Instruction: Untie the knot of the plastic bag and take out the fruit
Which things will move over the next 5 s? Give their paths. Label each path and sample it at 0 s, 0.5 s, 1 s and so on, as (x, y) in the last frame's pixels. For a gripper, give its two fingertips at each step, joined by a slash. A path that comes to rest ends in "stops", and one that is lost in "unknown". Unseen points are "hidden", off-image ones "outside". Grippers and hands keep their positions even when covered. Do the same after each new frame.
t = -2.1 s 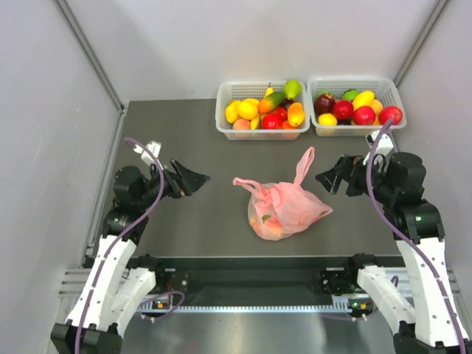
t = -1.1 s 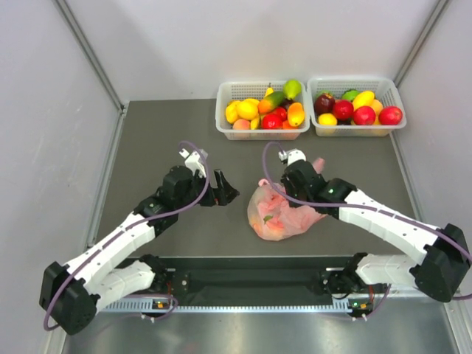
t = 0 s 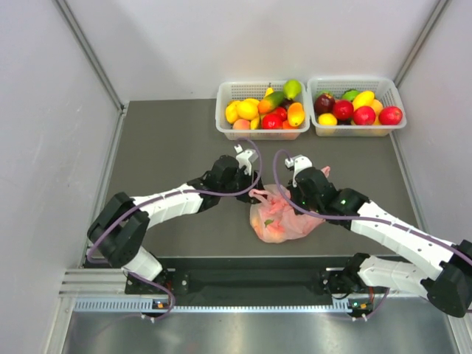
pink plastic bag: (286, 211) (281, 206) (265, 198) (259, 200) (259, 199) (260, 196) (258, 197) (250, 173) (246, 171) (245, 182) (245, 185)
yellow mango: (262, 227) (260, 222) (253, 212) (249, 215) (250, 215) (252, 215) (242, 215) (232, 192) (233, 185) (236, 190) (235, 193)
orange: (275, 231) (274, 224) (270, 209) (266, 210) (265, 211) (265, 213) (258, 216) (247, 193) (247, 180) (250, 181) (249, 184)
robot's left gripper: (260, 194)/(269, 197) (254, 185)/(254, 185) (215, 176)/(215, 176) (208, 178)/(208, 178) (210, 179)/(210, 179) (208, 178)/(208, 178) (202, 177)/(202, 177) (197, 144)/(197, 144) (193, 178)/(193, 178) (202, 202)/(208, 200) (194, 162)/(216, 162)
robot's right gripper: (291, 201)/(291, 201) (297, 196)/(297, 196) (315, 198)/(318, 198) (297, 192)/(325, 190) (277, 189)/(302, 179) (303, 172)/(319, 173) (324, 181)/(325, 182) (303, 144)/(303, 144) (297, 161)/(297, 161) (303, 180)/(303, 180) (303, 182)/(303, 182)

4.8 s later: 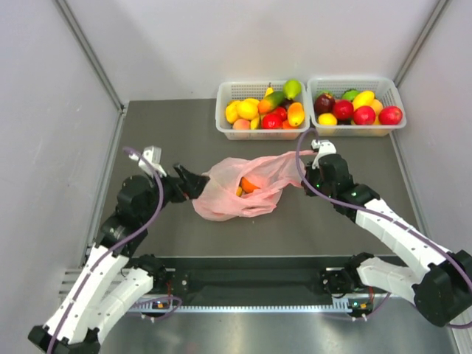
pink plastic bag: (245, 185) (245, 186) (245, 187) (240, 182) (236, 181) (233, 185) (232, 187) (233, 188) (236, 185) (233, 182) (232, 186)
orange: (249, 184) (249, 184) (249, 185) (245, 187) (241, 177) (233, 176) (236, 176) (236, 176) (238, 176) (241, 178) (243, 180)
robot's left gripper: (188, 179)/(208, 177) (231, 164)/(254, 174) (233, 173)/(237, 176) (216, 143)/(216, 143) (207, 155)/(207, 155) (212, 161)/(212, 161) (220, 161)/(220, 161) (224, 163)/(224, 163) (220, 153)/(220, 153) (215, 154)/(215, 154) (219, 150)/(219, 150)
robot's right gripper: (303, 182)/(303, 182) (298, 179)/(298, 179) (294, 180)/(294, 180) (302, 182)/(302, 182) (298, 165)/(298, 165) (283, 172)/(305, 170) (275, 186)/(294, 173) (263, 177)/(267, 173) (221, 227)/(221, 227) (188, 237)/(188, 237) (215, 258)/(222, 227)

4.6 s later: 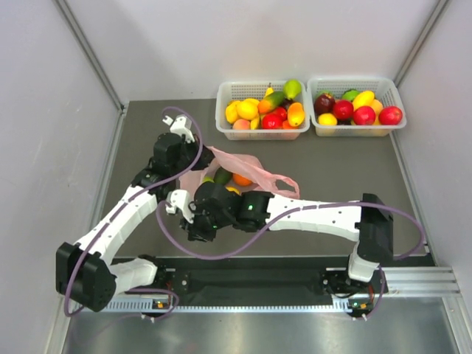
pink plastic bag: (232, 182) (232, 187) (232, 192) (235, 206) (236, 205) (233, 203) (232, 201) (236, 204) (232, 206) (240, 204) (240, 204)
yellow mango: (229, 195) (229, 197) (229, 200) (227, 209) (233, 204) (231, 204) (229, 206) (242, 209) (249, 220) (263, 145) (270, 106)
orange: (242, 178) (243, 181) (243, 184) hidden (246, 191) hidden hidden (233, 189) (233, 186) stops
green apple: (207, 185) (209, 189) (210, 193) (212, 202) hidden hidden hidden (213, 212) (218, 215) stops
dark green avocado: (223, 176) (223, 180) (224, 183) (226, 195) hidden hidden hidden hidden hidden hidden hidden
robot's left gripper: (215, 154)/(215, 154) (219, 151)/(219, 151) (225, 165)/(225, 165) (226, 182)/(226, 182) (226, 205)/(226, 205) (225, 204)/(225, 204) (222, 202)/(222, 202) (217, 202)/(217, 202) stops
robot's right gripper: (188, 240)/(188, 237) (220, 247)/(230, 217) (243, 199)/(253, 192) (244, 205)/(245, 204) (251, 191)/(265, 189) (220, 199)/(240, 196) (219, 200)/(234, 201) (236, 207)/(249, 205) (241, 219)/(250, 210) (259, 139)/(272, 132) (265, 99)/(279, 96)

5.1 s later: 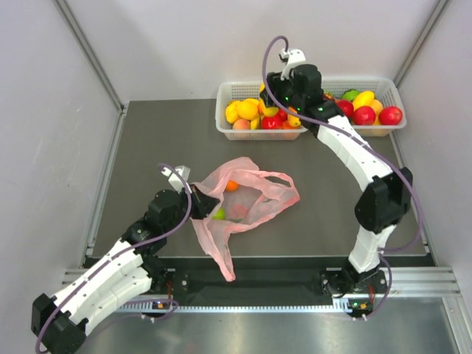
pink plastic bag: (240, 204) (240, 204) (240, 204) (240, 203) (238, 201) (239, 198) (240, 193) (238, 192) (239, 195) (241, 198) (244, 199)
yellow mango: (268, 100) (260, 96) (253, 93) (245, 93) stops
orange: (231, 184) (231, 184) (231, 185) (231, 184) (232, 183) (235, 184) (237, 188) (238, 187) (243, 194) (253, 211) (262, 184)
green apple: (217, 214) (216, 214) (216, 214) (216, 213) (217, 211) (223, 210) (236, 207) (236, 205) (235, 210) stops
robot's left gripper: (218, 199)/(218, 199) (219, 199)/(219, 199) (216, 198)/(216, 198) (218, 194)/(218, 194) (225, 183)/(225, 183) (227, 173)/(227, 173) (232, 176)/(232, 176) (231, 194)/(231, 194) (228, 202)/(228, 202) (220, 198)/(220, 198) (218, 198)/(218, 198)
robot's right gripper: (263, 94)/(277, 91) (261, 88)/(275, 87) (252, 83)/(274, 81) (275, 114)/(302, 106) (248, 207)/(265, 192) (222, 199)/(243, 188) (225, 180)/(249, 174) (226, 180)/(247, 174) (230, 190)/(247, 183) (237, 211)/(248, 196) (258, 185)/(265, 161)

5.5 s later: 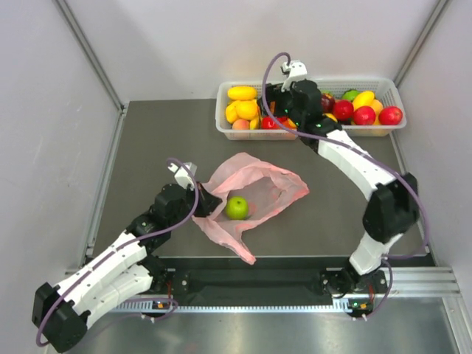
orange: (268, 107) (259, 90) (257, 94) (256, 95) (256, 95) (256, 95) (256, 95) (256, 95) (256, 95) hidden hidden
green apple: (237, 208) (237, 209) (237, 209) (237, 209) (237, 209) (237, 208) (237, 208) (238, 206) (249, 182) (240, 133) (229, 107)
robot's right gripper: (259, 101)/(281, 96) (251, 81)/(271, 80) (253, 77)/(275, 77) (273, 80)/(299, 78) (259, 158)/(279, 140) (235, 211)/(252, 196) (228, 209)/(246, 196) (232, 208)/(244, 199) (244, 219)/(249, 203) (234, 113)/(250, 103) (216, 107)/(230, 101)

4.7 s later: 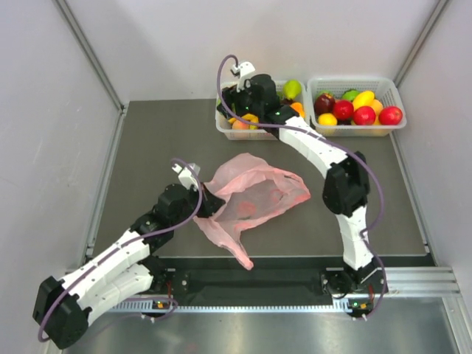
pink plastic bag: (246, 201) (246, 203) (246, 204) (246, 202) (245, 193) (243, 186) (237, 192) (235, 199) stops
dark green avocado: hidden hidden hidden hidden (230, 195) hidden (236, 200) (232, 205) (233, 207) (243, 202) (262, 158)
yellow lemon: (247, 110) hidden hidden (261, 105) stops
robot's left gripper: (224, 201)/(224, 201) (221, 203)/(221, 203) (220, 203)/(220, 203) (221, 198)/(221, 198) (229, 176)/(229, 176) (223, 147)/(223, 147) (229, 178)/(229, 178) (224, 198)/(224, 198) stops
robot's right gripper: (220, 107)/(235, 100) (218, 115)/(233, 109) (225, 113)/(245, 106) (247, 98)/(272, 89) (250, 195)/(269, 178) (250, 208)/(271, 200) (246, 208)/(266, 201) (225, 205)/(246, 197) (221, 209)/(240, 199) (238, 204)/(250, 196) (266, 182)/(278, 172)

